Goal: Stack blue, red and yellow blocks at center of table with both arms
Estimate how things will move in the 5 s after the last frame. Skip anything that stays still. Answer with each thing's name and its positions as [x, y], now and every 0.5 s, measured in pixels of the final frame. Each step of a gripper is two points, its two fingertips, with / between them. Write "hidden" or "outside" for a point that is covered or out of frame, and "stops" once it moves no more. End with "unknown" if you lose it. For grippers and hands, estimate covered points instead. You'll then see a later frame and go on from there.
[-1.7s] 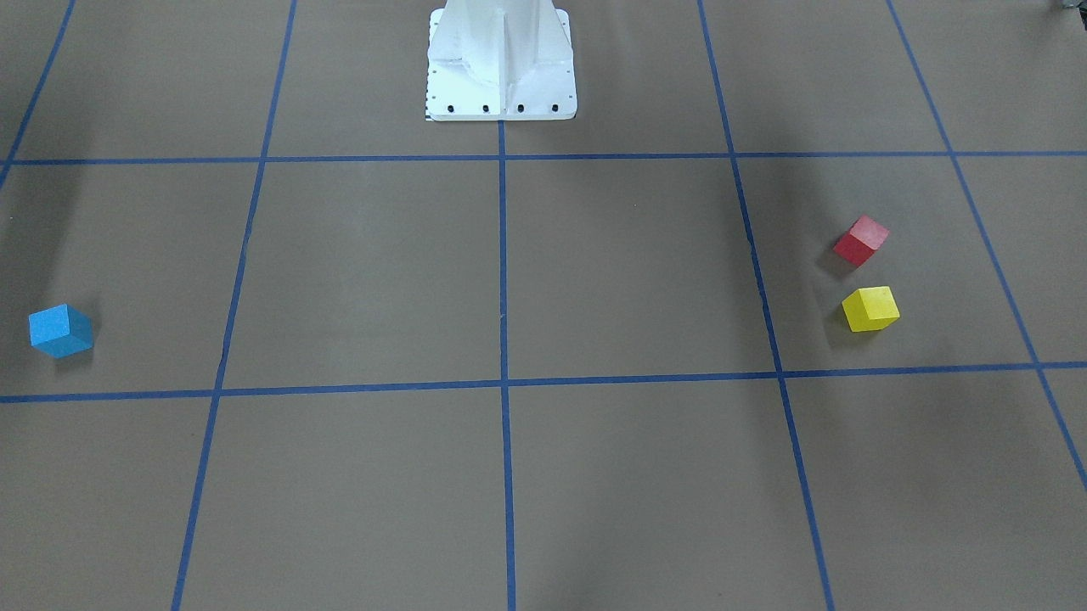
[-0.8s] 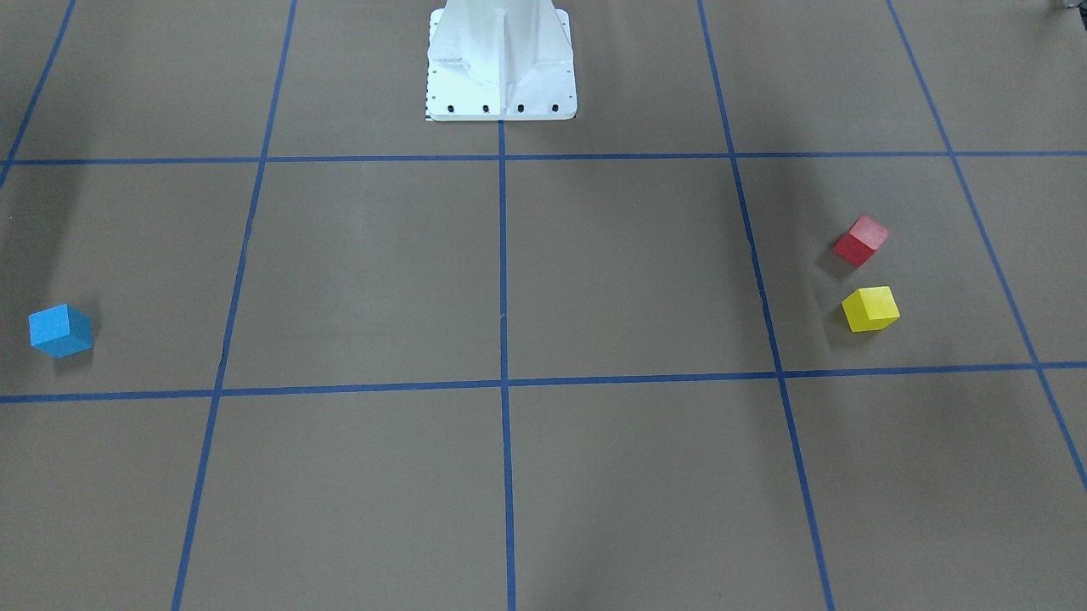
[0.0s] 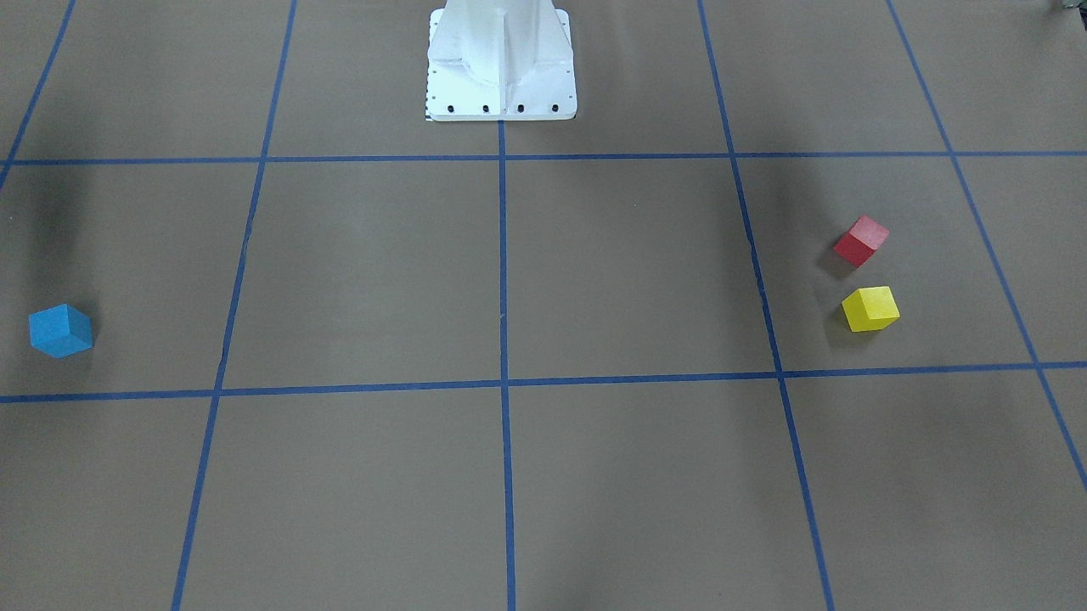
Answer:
blue block: [61, 331] [61, 331] [61, 331] [62, 333] [66, 338] [69, 344] [131, 345] [275, 335] [361, 320] [446, 304] [504, 294]
robot's right gripper: outside outside [66, 315]/outside [79, 314]/[13, 333] [91, 313]/[30, 331] [89, 325]/[53, 337] [122, 335]/[81, 348] [349, 312]/[309, 319] [517, 289]/[481, 292] [533, 285]/[499, 288] [519, 288]/[486, 291]

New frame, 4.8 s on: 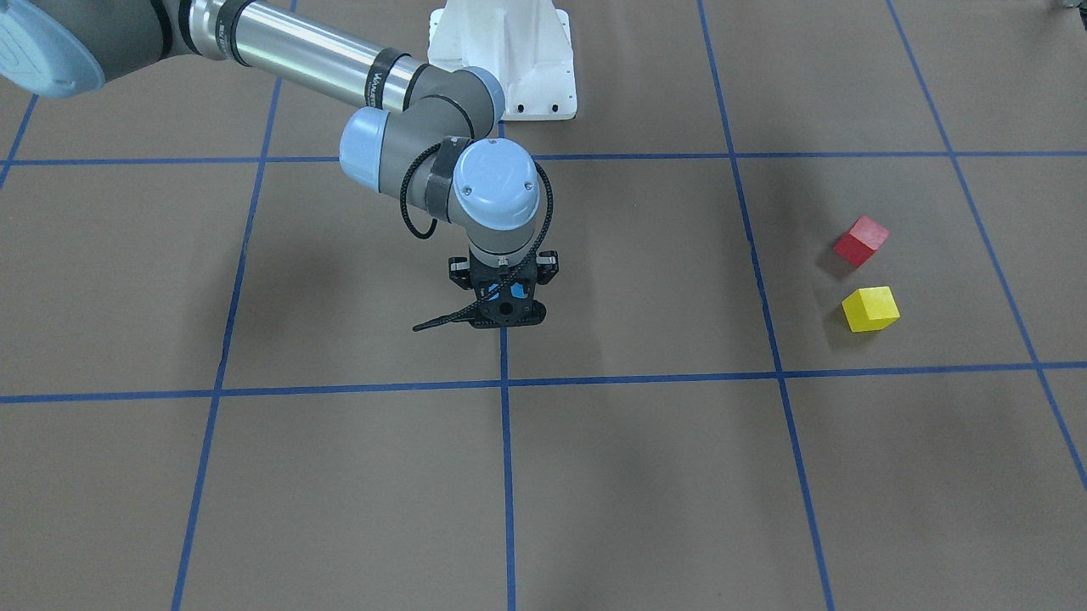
robot's left gripper: outside outside outside outside [1029, 249]/[968, 240] [961, 257]/[901, 249] [901, 251]/[844, 230] [909, 246]/[854, 219] [904, 249]/[851, 223] [893, 250]/[842, 225] [886, 256]/[837, 232]
robot's right gripper: [522, 288]/[489, 290] [518, 288]/[485, 291] [534, 286]/[476, 289] [511, 290]/[444, 292] [398, 331]/[327, 334] [330, 351]/[258, 357] [304, 356]/[232, 363] [295, 359]/[224, 367] stops

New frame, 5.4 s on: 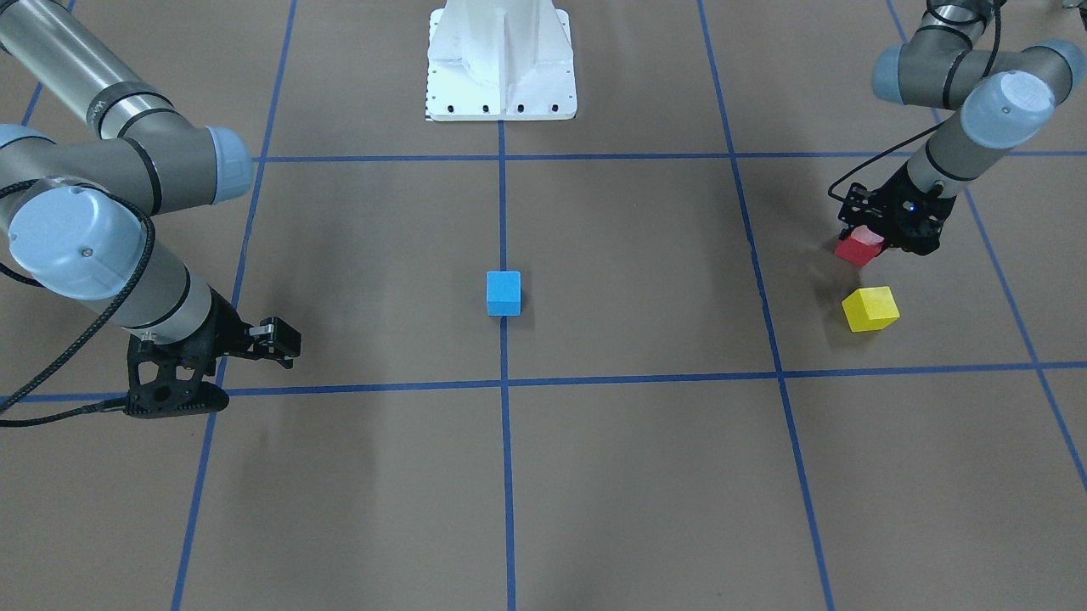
red block: [859, 244] [777, 234] [694, 224] [563, 238] [516, 253] [500, 265] [501, 267] [502, 270] [503, 272] stops
robot's left gripper: [872, 254]/[843, 239] [833, 238]/[803, 223] [718, 226]/[682, 217] [575, 241]/[537, 237] [522, 262]/[484, 259] [518, 263]/[481, 260] [520, 269]/[484, 266] [522, 272]/[487, 270] [523, 274]/[487, 273] [521, 279]/[486, 277] [519, 284]/[484, 282]
robot's right gripper: [287, 361]/[217, 368] [287, 361]/[216, 368] [283, 361]/[213, 368] [260, 368]/[189, 374] [178, 381]/[101, 391] [148, 385]/[68, 395] stops

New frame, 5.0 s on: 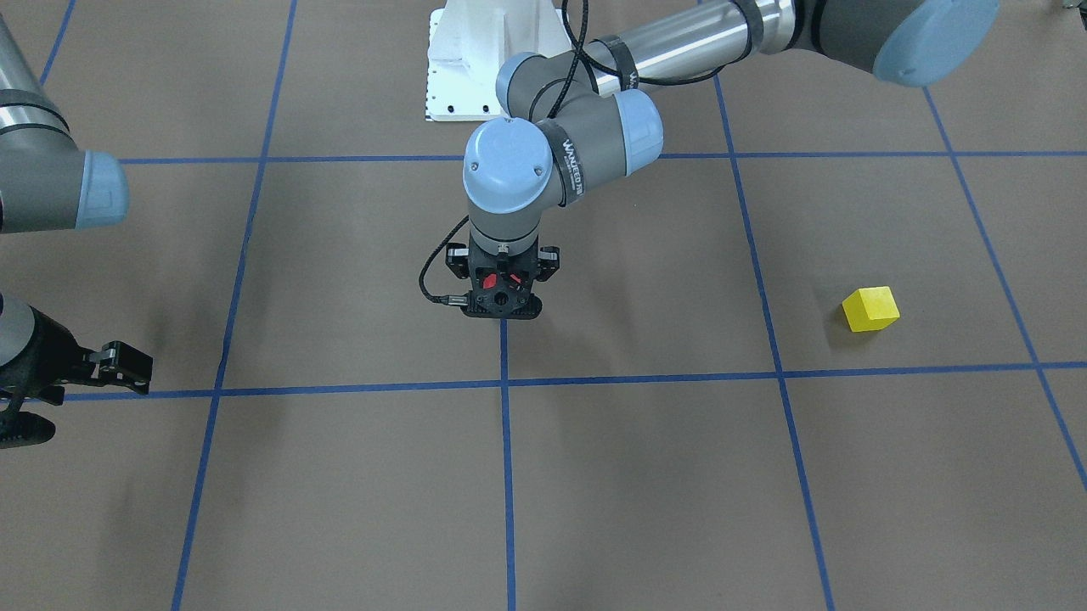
yellow block: [870, 309] [870, 309] [870, 309] [870, 309] [870, 309] [870, 309] [870, 309] [870, 309] [870, 309] [872, 309] [847, 306]
robot's left gripper: [519, 284]/[484, 282] [522, 286]/[487, 285] [525, 286]/[484, 284] [533, 282]/[471, 278] [588, 273]/[518, 268] [838, 269]/[768, 264] [906, 298]/[844, 296] [910, 313]/[852, 313] [912, 315]/[854, 317] [905, 314]/[848, 316] [895, 313]/[846, 314]

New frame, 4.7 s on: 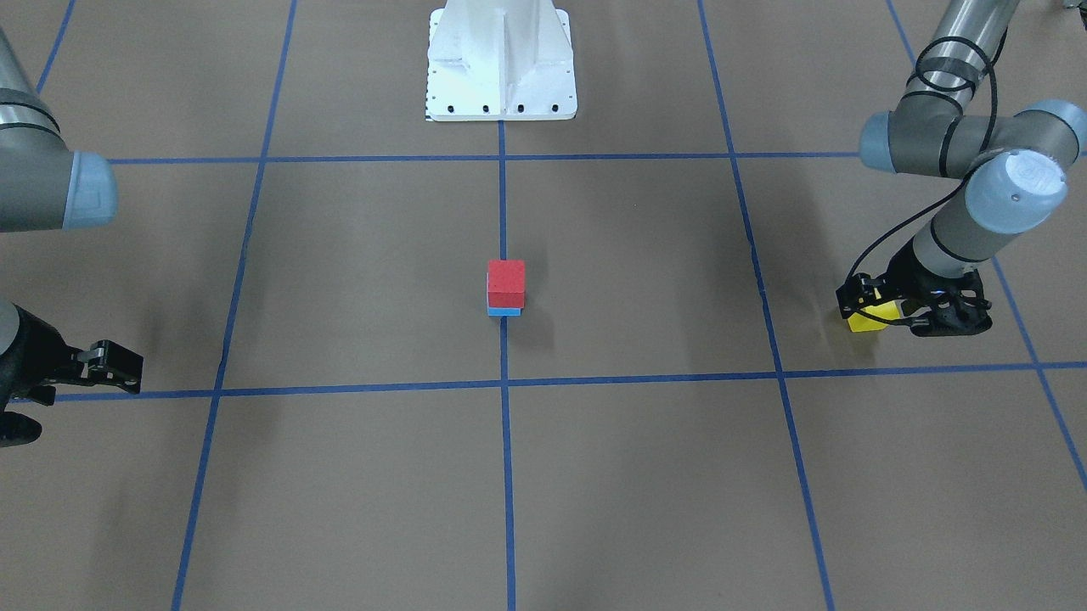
yellow block: [873, 309] [829, 304] [786, 300] [703, 279] [568, 237] [541, 247] [515, 257] [503, 261] stops
robot's left gripper: [901, 313]/[844, 314] [889, 313]/[848, 314] [855, 309]/[819, 310] [728, 284]/[687, 283] [566, 258]/[526, 256] [535, 266]/[497, 264] [528, 268]/[491, 266] [522, 264]/[484, 262] [521, 264]/[484, 264] [533, 261]/[468, 260] [550, 238]/[480, 236]
robot's right gripper: [135, 386]/[56, 396] [136, 384]/[57, 395] [136, 383]/[57, 394] [110, 390]/[29, 399] [88, 395]/[5, 402] [93, 391]/[12, 398] [93, 389]/[13, 396] [93, 389]/[12, 396] [91, 389]/[10, 396] [88, 390]/[7, 397] [75, 392]/outside

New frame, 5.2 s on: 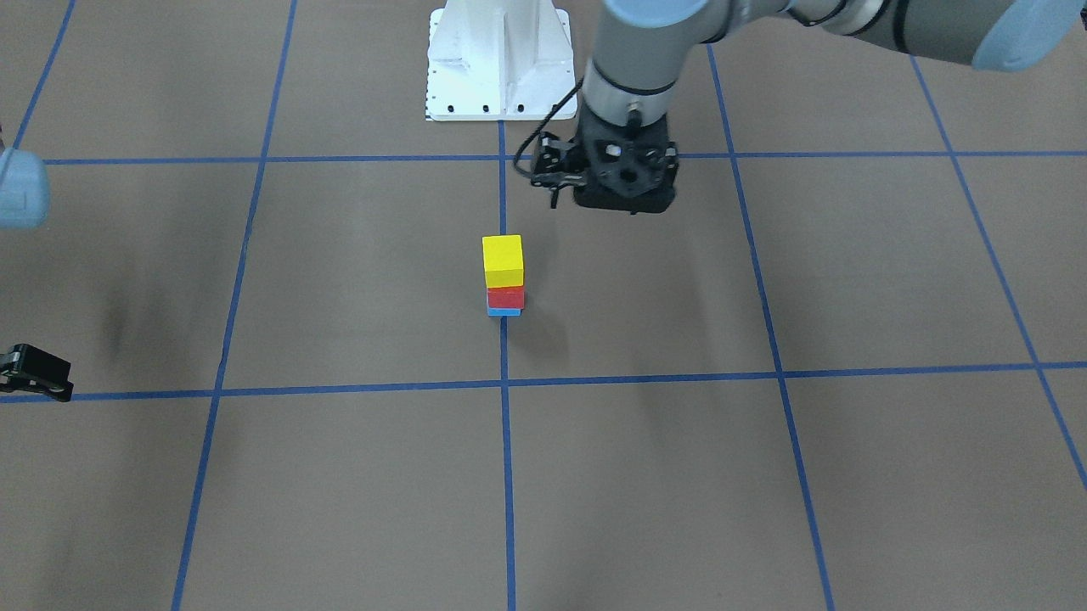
robot's left gripper: [623, 211]/[552, 204] [902, 211]/[828, 201] outside/[1060, 229] outside outside outside outside outside stops
robot's right gripper: [66, 393]/outside [32, 394]/outside outside outside outside outside outside outside stops

